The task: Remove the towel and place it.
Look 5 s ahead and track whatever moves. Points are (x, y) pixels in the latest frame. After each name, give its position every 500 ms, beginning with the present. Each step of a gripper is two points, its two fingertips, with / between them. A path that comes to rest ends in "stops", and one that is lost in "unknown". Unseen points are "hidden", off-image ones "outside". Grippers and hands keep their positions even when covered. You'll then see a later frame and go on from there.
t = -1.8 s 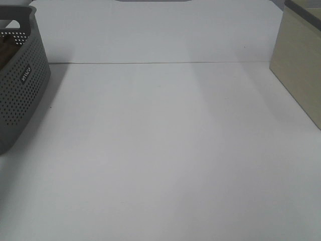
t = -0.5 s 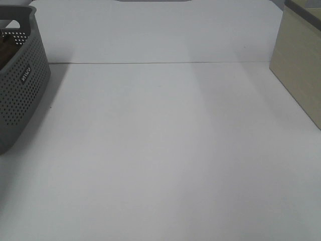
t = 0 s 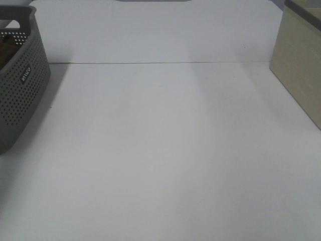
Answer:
brown towel: (7, 50) (6, 50) (6, 48) (11, 51) (48, 39) (72, 43) (84, 47) (95, 51) (98, 52) (103, 50) (111, 41)
right gripper: outside outside outside outside outside (226, 53)/(236, 27) (176, 65)/(185, 44) (127, 77)/(135, 62) (128, 76)/(130, 71) (142, 75)/(143, 71) outside

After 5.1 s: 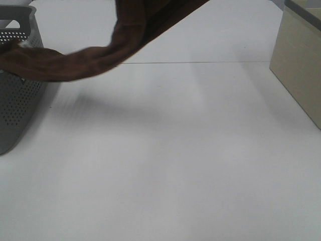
brown towel: (113, 38) (200, 64) (164, 47) (151, 42) (144, 44) (150, 40) (156, 36) (156, 37) (152, 40) (148, 43) (157, 48)

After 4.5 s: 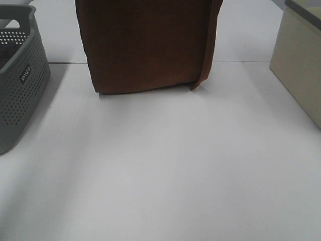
brown towel: (148, 43) (158, 49) (168, 54) (171, 71) (170, 114) (173, 146) (179, 165) (181, 172) stops
left gripper: outside outside (76, 16)/(81, 18) (63, 37)/(68, 39) (53, 107)/(58, 109) outside outside outside outside outside outside
right gripper: outside outside outside (305, 71)/(308, 70) (306, 121)/(310, 120) outside outside outside outside outside outside

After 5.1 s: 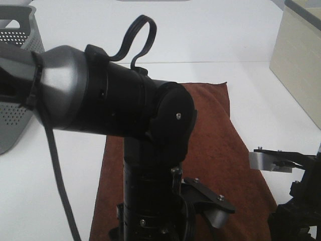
left gripper: outside (105, 190)/(142, 225) (90, 134)/(125, 151) (77, 80)/(110, 78) (94, 90)/(123, 85) (100, 95)/(127, 90) (103, 96)/(130, 90) (117, 95)/(142, 90) (120, 95)/(143, 91) stops
right gripper: outside (262, 184)/(305, 177) (252, 120)/(288, 121) (238, 57)/(269, 65) (228, 77)/(256, 82) (222, 86)/(248, 92) (220, 85)/(244, 92) (214, 83)/(236, 88) (215, 86)/(226, 88) (213, 87)/(226, 90) (206, 89)/(221, 89)

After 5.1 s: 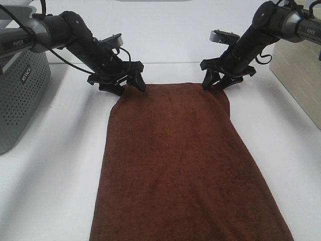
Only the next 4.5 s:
brown towel: (183, 173) (182, 171) (181, 170) (177, 164) (174, 158) (173, 155) (174, 158) (174, 160) stops
left gripper: (121, 95)/(144, 91) (124, 94)/(138, 91) (127, 93)/(132, 91) (126, 77)/(129, 76) (124, 60)/(127, 58) (121, 54)/(124, 53) (120, 62)/(123, 60) (120, 61)/(125, 60) (120, 59)/(126, 58) (119, 57)/(128, 56)
right gripper: (204, 89)/(219, 89) (211, 88)/(220, 88) (217, 87)/(221, 87) (217, 73)/(220, 73) (215, 56)/(218, 57) (214, 50)/(217, 51) (212, 58)/(215, 59) (211, 59)/(215, 60) (209, 58)/(215, 60) (207, 58)/(215, 60)

